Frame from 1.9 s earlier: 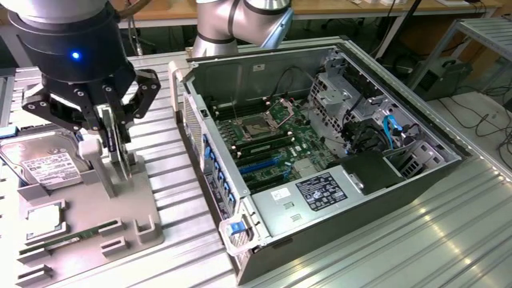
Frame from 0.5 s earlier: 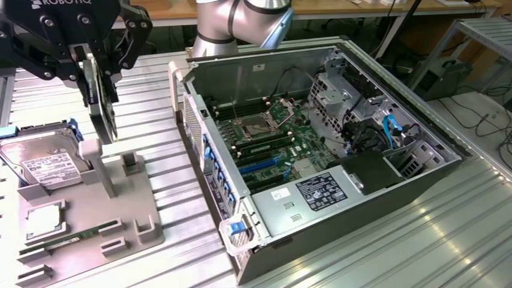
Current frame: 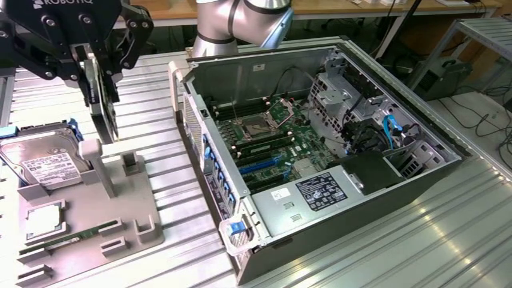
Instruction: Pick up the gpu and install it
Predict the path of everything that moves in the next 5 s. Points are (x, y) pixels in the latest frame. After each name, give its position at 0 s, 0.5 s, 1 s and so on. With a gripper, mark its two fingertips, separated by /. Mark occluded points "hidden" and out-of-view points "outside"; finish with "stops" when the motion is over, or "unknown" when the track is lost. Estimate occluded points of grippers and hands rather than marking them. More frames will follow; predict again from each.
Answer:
graphics card with fan: (102, 98) (106, 97) (111, 96) (117, 95) (122, 94) (128, 93) (136, 92) (140, 91) (144, 90) (147, 90) (152, 89)
gripper: (112, 98)/(95, 101) (117, 97)/(100, 100) (122, 96)/(105, 99) (126, 96)/(109, 99) (132, 95)/(115, 98) (137, 94)/(120, 97) (141, 93)/(125, 96) (149, 92)/(133, 95) (152, 92)/(136, 95) (155, 91)/(140, 94) (159, 91)/(144, 93)

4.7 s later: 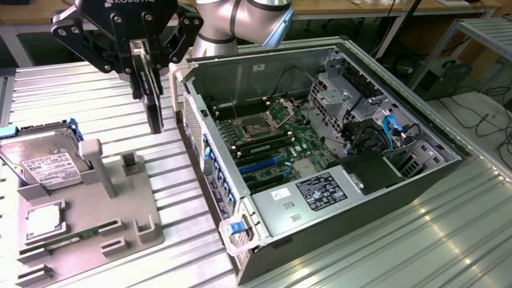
graphics card with fan: (149, 90) (155, 89) (161, 88) (167, 87) (173, 86) (180, 84) (187, 83) (191, 82) (196, 82) (202, 81) (207, 80)
gripper: (156, 91)/(141, 94) (161, 90)/(146, 93) (167, 89)/(152, 92) (172, 89)/(158, 91) (178, 88)/(163, 90) (185, 87)/(170, 89) (190, 86)/(176, 88) (194, 85)/(180, 88) (200, 84)/(186, 87) (205, 84)/(191, 86) (209, 83)/(196, 85)

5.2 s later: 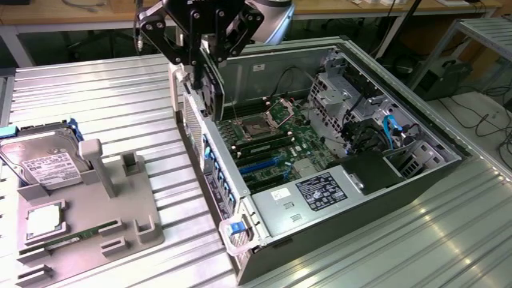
graphics card with fan: (210, 80) (214, 79) (218, 79) (222, 78) (226, 77) (230, 77) (234, 76) (238, 75) (242, 74) (246, 74) (249, 73)
gripper: (211, 83)/(198, 85) (215, 82)/(202, 84) (219, 81)/(206, 84) (223, 81)/(211, 83) (227, 80)/(214, 82) (231, 80)/(219, 82) (236, 79)/(223, 81) (239, 79)/(227, 81) (243, 78)/(231, 80) (246, 77)/(234, 79) (249, 77)/(237, 79)

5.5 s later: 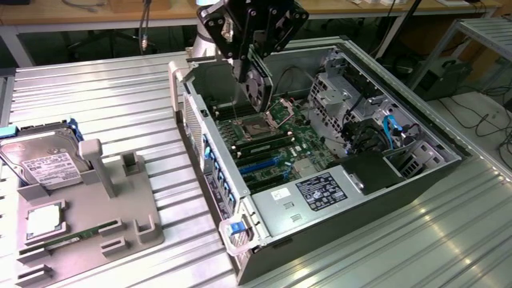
graphics card with fan: (252, 73) (255, 72) (258, 72) (262, 71) (265, 71) (268, 70) (272, 69) (275, 69) (279, 68) (283, 68) (286, 67)
gripper: (252, 76)/(241, 78) (255, 76)/(244, 78) (258, 75)/(247, 77) (262, 75)/(251, 77) (266, 74)/(255, 76) (269, 74)/(259, 76) (273, 73)/(262, 75) (276, 73)/(266, 75) (280, 72)/(270, 74) (284, 71)/(273, 73) (288, 71)/(278, 73)

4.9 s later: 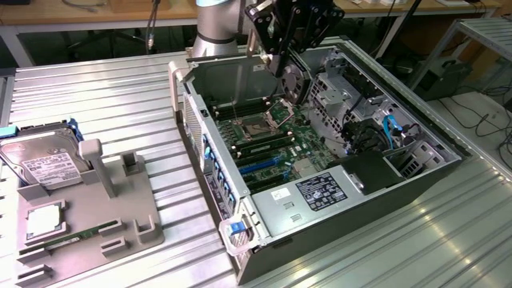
graphics card with fan: (286, 67) (290, 67) (295, 65) (300, 64) (306, 63) (310, 63) stops
gripper: (287, 71)/(277, 73) (292, 70)/(282, 72) (298, 70)/(288, 71) (303, 69)/(294, 71) (310, 69)/(301, 70) (316, 68)/(307, 70) stops

